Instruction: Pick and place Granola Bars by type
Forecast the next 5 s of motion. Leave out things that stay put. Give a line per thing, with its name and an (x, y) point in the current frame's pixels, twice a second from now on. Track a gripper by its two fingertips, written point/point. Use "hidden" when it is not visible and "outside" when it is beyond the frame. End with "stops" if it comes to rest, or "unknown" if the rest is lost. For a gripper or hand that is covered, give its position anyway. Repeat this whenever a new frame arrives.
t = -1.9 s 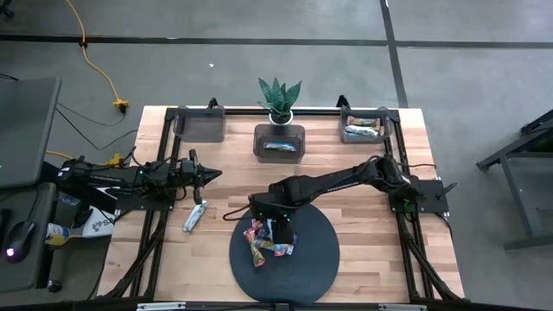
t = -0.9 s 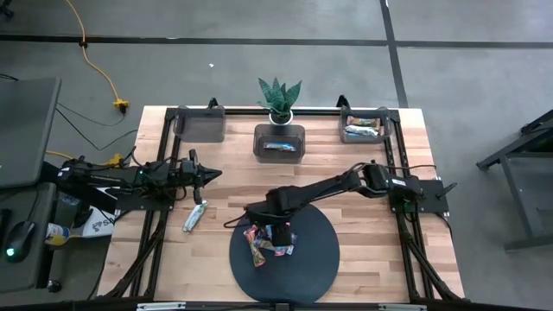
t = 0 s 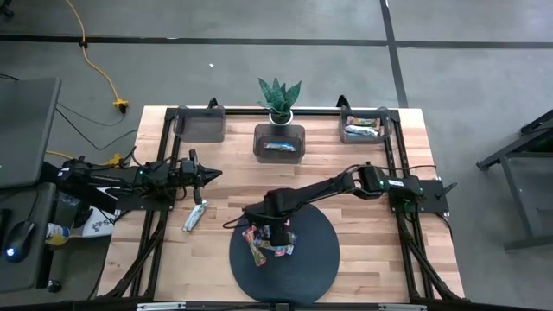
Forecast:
pink granola bar: (270, 228) (268, 225) (267, 222) (263, 219) (250, 209) (250, 179) (257, 154) (269, 147) (275, 145) hidden (279, 149)
robot's right gripper: (276, 227)/(275, 219) (276, 225)/(275, 221) (278, 224)/(278, 221) (268, 218)/(268, 215) (252, 213)/(252, 210) (250, 186)/(250, 182) (259, 154)/(261, 151) (275, 148)/(276, 144) (279, 153)/(279, 150) (281, 147)/(282, 144) (283, 142)/(284, 139)

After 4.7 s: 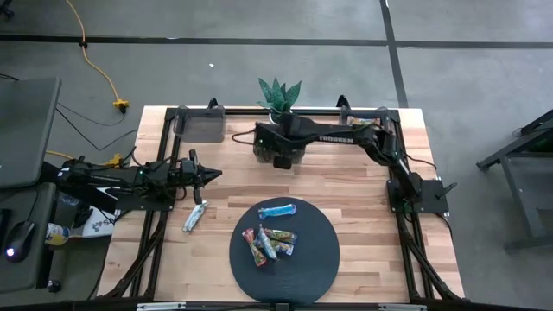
robot's right gripper: (283, 143)/(284, 140) (282, 143)/(283, 140) (282, 147)/(283, 144) (279, 154)/(281, 145) (252, 172)/(252, 163) (220, 198)/(217, 187) (209, 208)/(206, 196) (208, 235)/(204, 225) (207, 252)/(201, 243) (215, 238)/(210, 230) (212, 218)/(209, 211)

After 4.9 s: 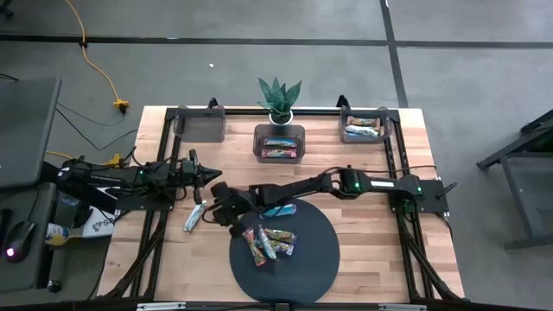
robot's right gripper: (212, 220)/(209, 212) (210, 216)/(207, 208) (208, 211)/(205, 204) (209, 204)/(208, 196) (204, 212)/(203, 203) (220, 222)/(218, 213) (253, 211)/(253, 202) (285, 209)/(286, 200) (290, 210)/(291, 201) (297, 232)/(299, 223) (276, 254)/(279, 245)

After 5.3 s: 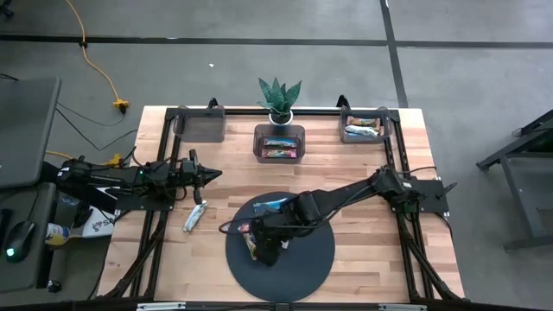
robot's right gripper: (266, 243)/(271, 235) (257, 243)/(264, 237) (254, 235)/(262, 228) (253, 240)/(264, 229) (253, 238)/(263, 229) (253, 239)/(262, 232) (256, 238)/(260, 235) (255, 238)/(257, 236) (249, 225)/(250, 223) (252, 217)/(251, 214) (261, 172)/(261, 169)

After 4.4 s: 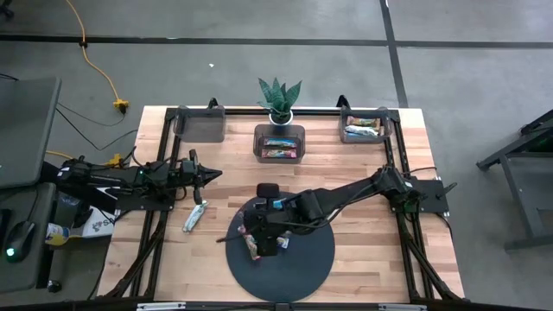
robot's right gripper: (251, 220)/(251, 217) (259, 181)/(259, 178) (267, 150)/(267, 147) (270, 149)/(269, 147) (274, 148)/(273, 145) (274, 148)/(273, 146) (274, 150)/(273, 147) (274, 152)/(274, 148) (274, 158)/(275, 149) (266, 173)/(268, 163) (262, 199)/(263, 189)

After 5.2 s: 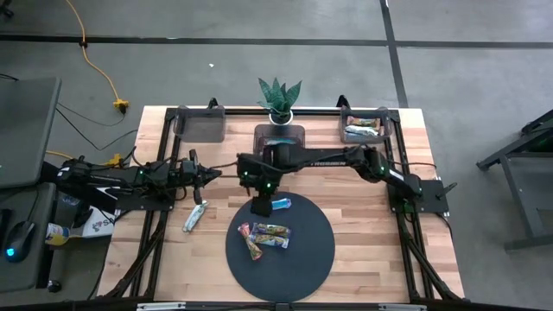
robot's right gripper: (258, 209)/(260, 199) (259, 241)/(262, 230) (247, 255)/(254, 244) (242, 250)/(250, 241) (241, 242)/(248, 233) (242, 243)/(251, 231) (242, 238)/(251, 227) (241, 240)/(250, 229) (240, 238)/(248, 228) (238, 240)/(246, 230) (239, 240)/(246, 232)

